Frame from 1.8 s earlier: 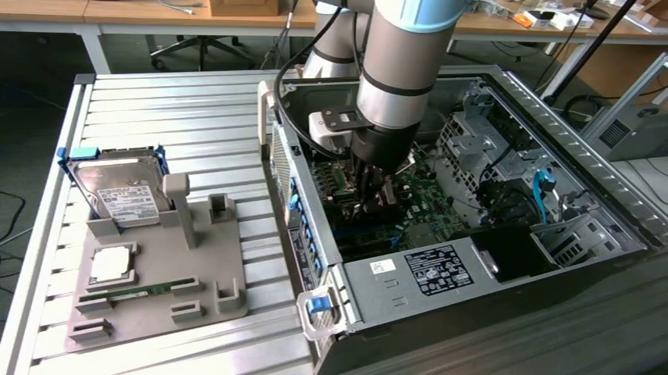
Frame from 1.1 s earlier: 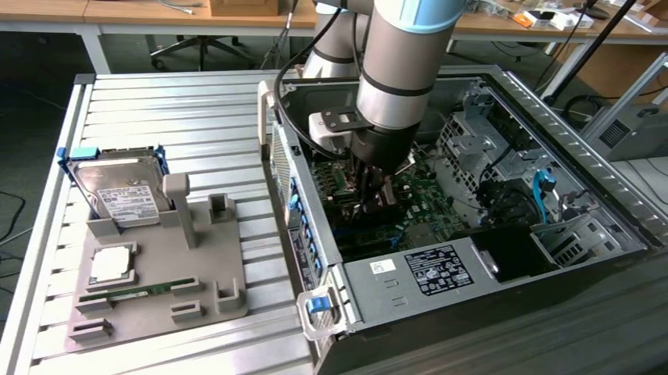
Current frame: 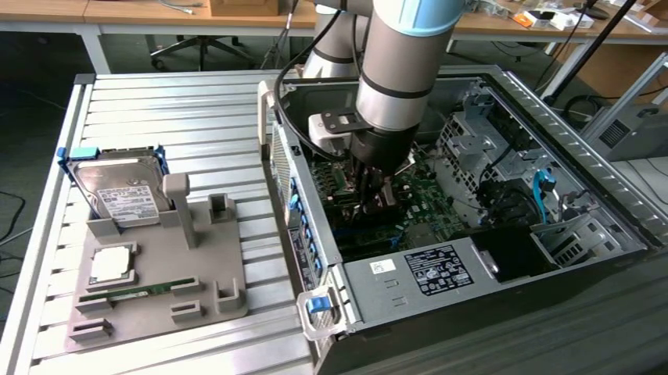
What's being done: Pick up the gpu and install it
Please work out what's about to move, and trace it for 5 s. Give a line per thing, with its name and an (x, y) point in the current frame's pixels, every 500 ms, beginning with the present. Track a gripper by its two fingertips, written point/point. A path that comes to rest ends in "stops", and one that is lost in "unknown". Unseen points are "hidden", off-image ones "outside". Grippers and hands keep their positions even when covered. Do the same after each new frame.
gripper: (359, 208)/(363, 217) (359, 208)/(363, 217) (358, 205)/(364, 219) (357, 202)/(365, 221) (359, 198)/(367, 217) (362, 187)/(371, 207) (365, 189)/(372, 202) (385, 194)/(385, 195) (401, 193)/(402, 193) (416, 191)/(416, 191) (422, 190)/(422, 190)

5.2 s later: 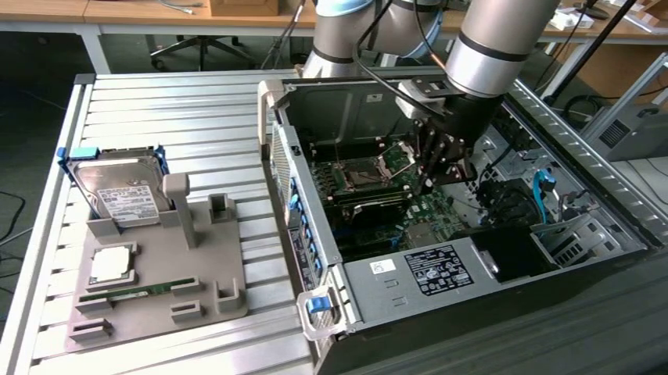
gripper: (422, 190)/(422, 190) (422, 190)/(422, 190) (404, 191)/(405, 191) (379, 193)/(380, 193) (365, 197)/(365, 197) (355, 200)/(356, 200) (348, 202)/(349, 202) (345, 203)/(345, 204) stops

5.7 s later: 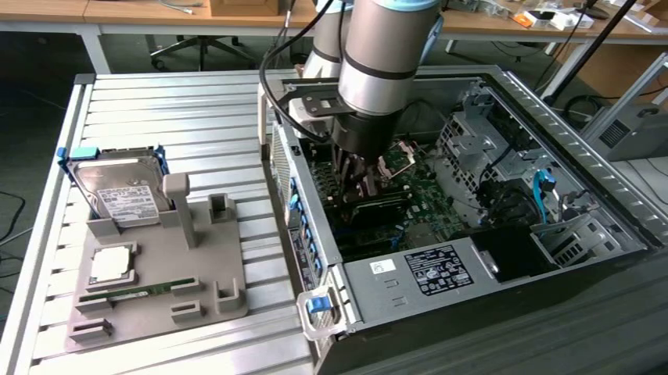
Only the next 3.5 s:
gripper: (342, 207)/(342, 207) (341, 207)/(342, 207) (342, 208)/(342, 208) (343, 204)/(344, 205) (352, 202)/(352, 203) (371, 200)/(371, 200) (388, 198)/(388, 198) (400, 196)/(400, 196)

